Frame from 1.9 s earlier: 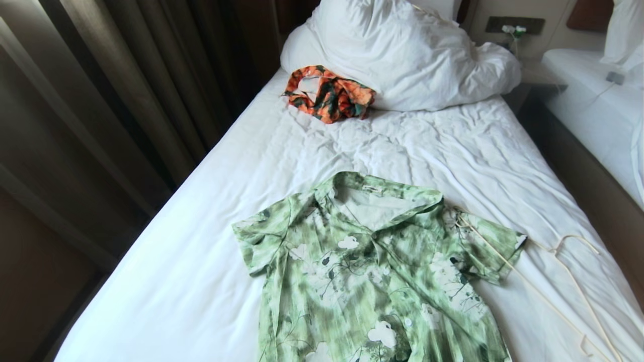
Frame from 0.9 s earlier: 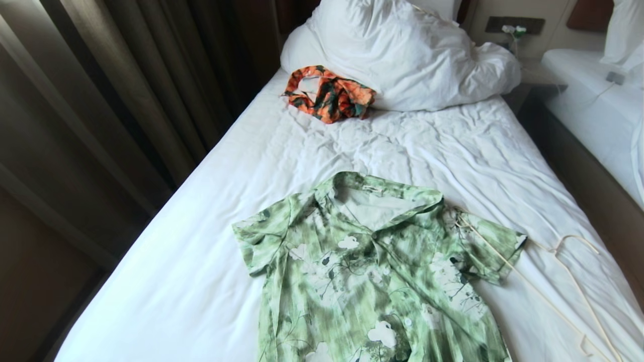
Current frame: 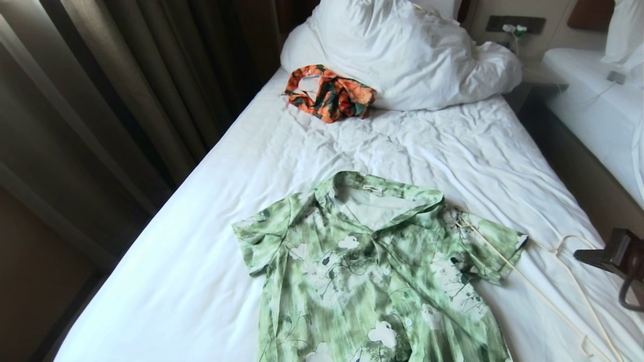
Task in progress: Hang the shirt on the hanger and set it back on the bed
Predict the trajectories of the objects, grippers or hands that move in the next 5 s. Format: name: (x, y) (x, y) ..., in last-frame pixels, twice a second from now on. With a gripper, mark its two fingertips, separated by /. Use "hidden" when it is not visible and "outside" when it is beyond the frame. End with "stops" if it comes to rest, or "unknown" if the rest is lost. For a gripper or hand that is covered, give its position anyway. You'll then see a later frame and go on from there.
cream wire hanger: (547, 278) (547, 278) (547, 278) (547, 278) (547, 278) (544, 276) (538, 275) (534, 274) (531, 273) (534, 267) (546, 252)
robot's right gripper: (579, 255)/(580, 256) (574, 259)/(574, 260) (602, 286)/(604, 288) (586, 275)/(598, 297) (576, 271)/(581, 297) (563, 265)/(566, 289) (547, 267)/(552, 286) (528, 267)/(533, 283) (524, 267)/(528, 279) (530, 270)/(530, 271) (544, 257)/(545, 258)

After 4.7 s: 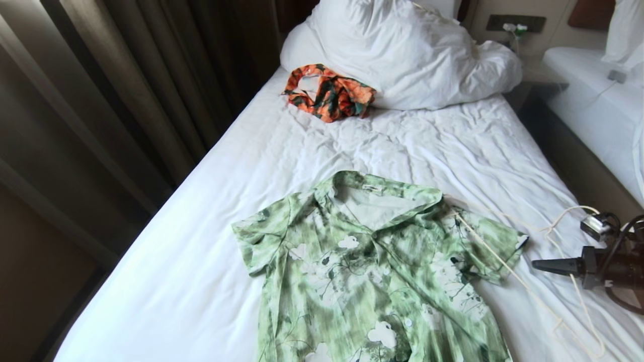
cream wire hanger: (536, 263) (550, 246) (555, 213) (558, 180) (516, 171) (460, 168) (455, 186) (468, 178) (476, 201) (479, 223) (488, 225)
robot's right gripper: (535, 266)/(535, 267) (549, 250)/(550, 251) (570, 225)/(570, 226) (563, 194)/(563, 193) (517, 186)/(517, 185) (465, 187)/(465, 186) (458, 202)/(458, 200) (470, 187)/(471, 185) (478, 217)/(478, 216) (493, 243)/(493, 241) (490, 250)/(489, 248)

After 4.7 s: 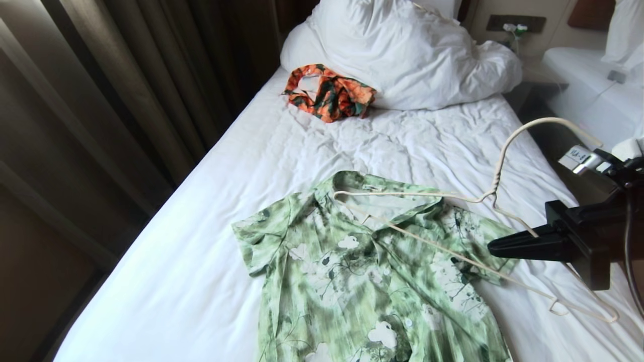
cream wire hanger: (480, 229) (492, 223) (504, 217) (514, 208) (525, 199) (534, 191) (532, 198) (528, 198) (523, 198) (521, 199) (517, 202)
robot's left gripper: outside outside outside (107, 303)/(108, 303) (239, 234)/(240, 234) (303, 211)/(304, 211) (328, 204)/(328, 204) (319, 208)/(336, 207) (314, 200)/(337, 197) (322, 196)/(349, 193) (331, 195)/(340, 193)
robot's right gripper: (490, 251)/(490, 249) (494, 245)/(493, 243) (509, 235)/(509, 233) (516, 226)/(515, 224) (533, 214)/(533, 214) (534, 200)/(534, 200) (530, 206)/(530, 206) (527, 206)/(528, 206) (522, 206)/(522, 205) (520, 207)/(520, 207) (516, 210)/(516, 209)

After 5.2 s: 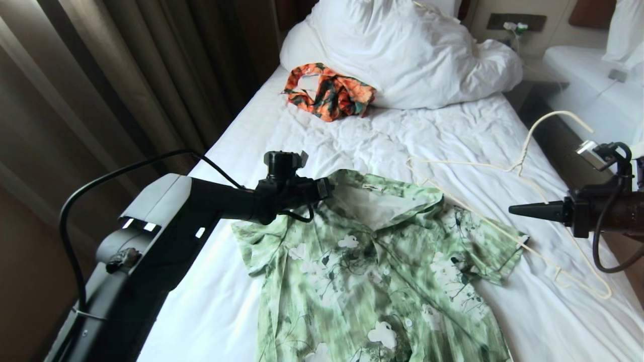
cream wire hanger: (513, 203) (481, 205) (461, 205) (442, 204) (437, 204) (454, 206) (449, 209) (431, 223) (421, 232) (422, 221) (428, 206)
robot's left gripper: (333, 189)/(334, 189) (329, 177)/(330, 176) (335, 166)/(337, 166) (335, 161)/(336, 160) (327, 158)/(329, 157) (309, 169)/(311, 169) (314, 169)/(316, 169) (320, 168)/(322, 168) (329, 163)/(331, 162) (380, 170)/(383, 170) (409, 168)/(412, 168)
robot's right gripper: (511, 210)/(512, 210) (484, 213)/(484, 213) (461, 213)/(461, 212) (441, 218)/(441, 217) (428, 222)/(428, 221) (460, 227)/(459, 225) (453, 229)/(453, 228) (430, 240)/(430, 238) (426, 259)/(426, 257) (425, 247)/(425, 245) (436, 235)/(435, 232)

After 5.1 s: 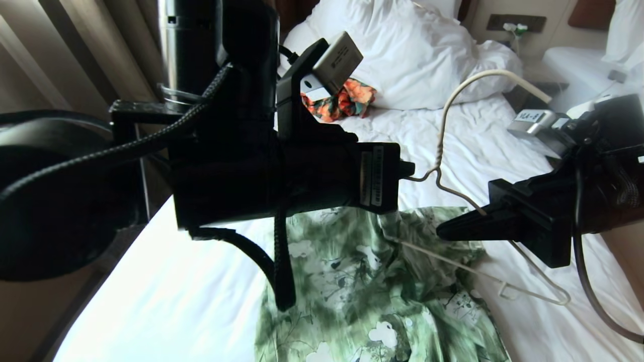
green floral shirt: (369, 276) (367, 274) (365, 272) (365, 270) (368, 269) (370, 269) (370, 269) (370, 268) (369, 264) (368, 262) (362, 265)
robot's left gripper: (406, 171)/(409, 171) (388, 167)/(391, 167) (408, 172)/(412, 173) (431, 174)/(435, 175) (476, 169)/(481, 170) (530, 185)/(535, 187) (537, 203)/(569, 217) (505, 210)/(602, 259) (470, 272)/(572, 347) (426, 304)/outside (382, 318)/(390, 324)
robot's right gripper: (439, 232)/(438, 230) (459, 223)/(458, 221) (448, 218)/(447, 216) (446, 220)/(445, 218) (440, 224)/(439, 222) (438, 227)/(437, 225) (437, 229)/(436, 227) (439, 225)/(438, 223) (440, 220)/(439, 218) (445, 218)/(444, 216) (443, 225)/(442, 223)

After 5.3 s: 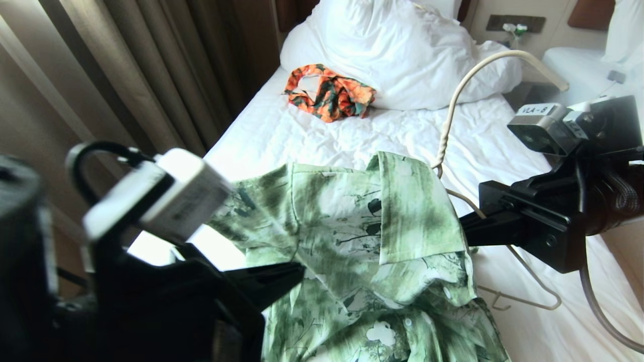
green floral shirt: (358, 267) (346, 276) (340, 286) (335, 294) (328, 298) (319, 306) (327, 303) (323, 310) (328, 315) (324, 306) (315, 298)
cream wire hanger: (420, 206) (407, 219) (397, 229) (390, 236) (386, 241) (382, 251) (390, 240) (387, 244) (380, 251) (362, 236) (346, 216)
robot's left gripper: (298, 271)/(299, 272) (134, 191)/(135, 192) (153, 168)/(178, 211) (204, 161)/(243, 237) (246, 177)/(292, 266) (293, 188)/(347, 281) (316, 216)/(345, 269) (328, 241)/(333, 251) (336, 246)/(340, 252) (325, 238)/(328, 243) (310, 229)/(313, 234)
robot's right gripper: (436, 239)/(434, 237) (428, 261)/(425, 258) (422, 275)/(420, 272) (413, 299)/(410, 296) (415, 307)/(411, 303) (413, 334)/(409, 328) (421, 302)/(417, 298) (421, 291)/(417, 287) (423, 294)/(402, 263) (488, 280)/(443, 232) (571, 193)/(518, 181)

